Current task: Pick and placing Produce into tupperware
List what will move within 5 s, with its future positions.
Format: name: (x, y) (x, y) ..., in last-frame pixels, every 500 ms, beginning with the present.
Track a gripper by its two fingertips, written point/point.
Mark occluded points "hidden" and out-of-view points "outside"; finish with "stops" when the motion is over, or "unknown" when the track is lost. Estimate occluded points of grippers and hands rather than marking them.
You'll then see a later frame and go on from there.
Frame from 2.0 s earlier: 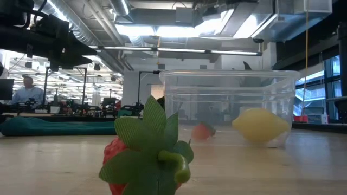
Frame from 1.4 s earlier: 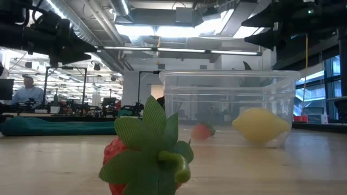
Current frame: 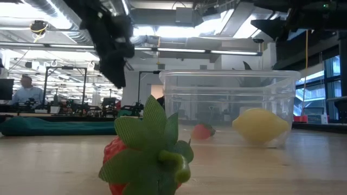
dark blackberry: hidden hidden hidden hidden hidden hidden (142, 100) (186, 49) (191, 59) (197, 69) (199, 97)
robot's left gripper: (120, 89)/(124, 88) (125, 104)/(124, 107) (128, 107)/(126, 109) (122, 122)/(121, 125) (123, 123)/(121, 125) (123, 123)/(123, 124) (141, 108)/(141, 109) (193, 38)/(193, 35) (200, 27)/(198, 22) (201, 70)/(199, 67) (200, 78)/(198, 74)
robot's right gripper: (254, 3)/(250, 22) (254, 4)/(250, 21) (253, 12)/(249, 28) (252, 14)/(249, 29) (252, 14)/(249, 29) (252, 13)/(249, 29) (252, 13)/(249, 29) (252, 13)/(249, 29) (252, 13)/(249, 29) (250, 21)/(248, 38) (250, 25)/(248, 42)

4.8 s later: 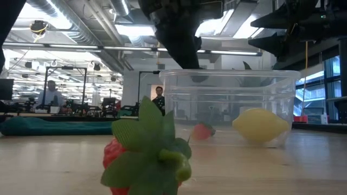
dark blackberry: (200, 75) (197, 128) (200, 129) stops
small red strawberry: (202, 132) (187, 132) stops
robot's left gripper: (199, 80)/(197, 77) (198, 78)/(196, 73) (156, 21)/(149, 11) outside outside (17, 47)/outside outside outside outside outside outside
robot's right gripper: (250, 25)/(248, 42) (250, 25)/(248, 42) (250, 27)/(248, 44) (251, 36)/(249, 52) (251, 34)/(249, 51) (253, 32)/(250, 50) stops

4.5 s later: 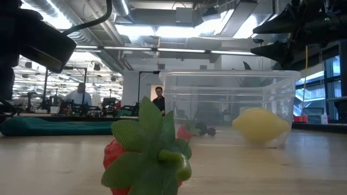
dark cherry with stem: hidden hidden hidden hidden hidden hidden hidden (147, 28) (192, 39) (193, 75) (211, 130)
robot's left gripper: outside outside outside outside outside outside outside (183, 20)/(187, 2) (193, 51)/(199, 38) (193, 84)/(201, 72) (209, 61)/(215, 45)

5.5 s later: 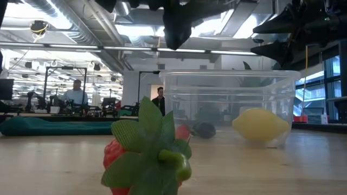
strawberry with large green leaves: (145, 158) (145, 158) (145, 158) (145, 158) (145, 158) (145, 158) (145, 158) (145, 158) (146, 158) (147, 157) (173, 111)
robot's left gripper: (227, 7)/outside outside outside outside outside outside (188, 12)/outside (177, 92)/(105, 76) (182, 131)/(110, 151) (178, 157)/outside (172, 161)/(123, 190)

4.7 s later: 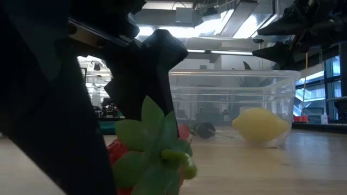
dark cherry with stem: (205, 130) (205, 130) (205, 130) (205, 130) (205, 130) (198, 130) stops
strawberry with large green leaves: (148, 157) (190, 80) (232, 3) (219, 50) (221, 51) (237, 125) (243, 129) stops
robot's left gripper: (175, 159)/outside (183, 153)/(150, 172) (230, 9)/outside (216, 55)/(223, 49) (218, 57)/(227, 47) (213, 51)/(224, 35) (120, 28)/(110, 1) (14, 35)/(20, 30) outside outside outside

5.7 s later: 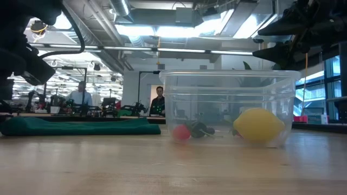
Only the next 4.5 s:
large pink toy strawberry: hidden hidden hidden hidden (213, 28) (238, 47) (246, 57) (243, 94) (212, 124) (208, 125)
robot's left gripper: outside outside outside (137, 15)/outside (207, 16)/outside (241, 67)/(258, 43) (241, 65)/(260, 39) (238, 69)/(261, 39) (186, 4)/outside outside

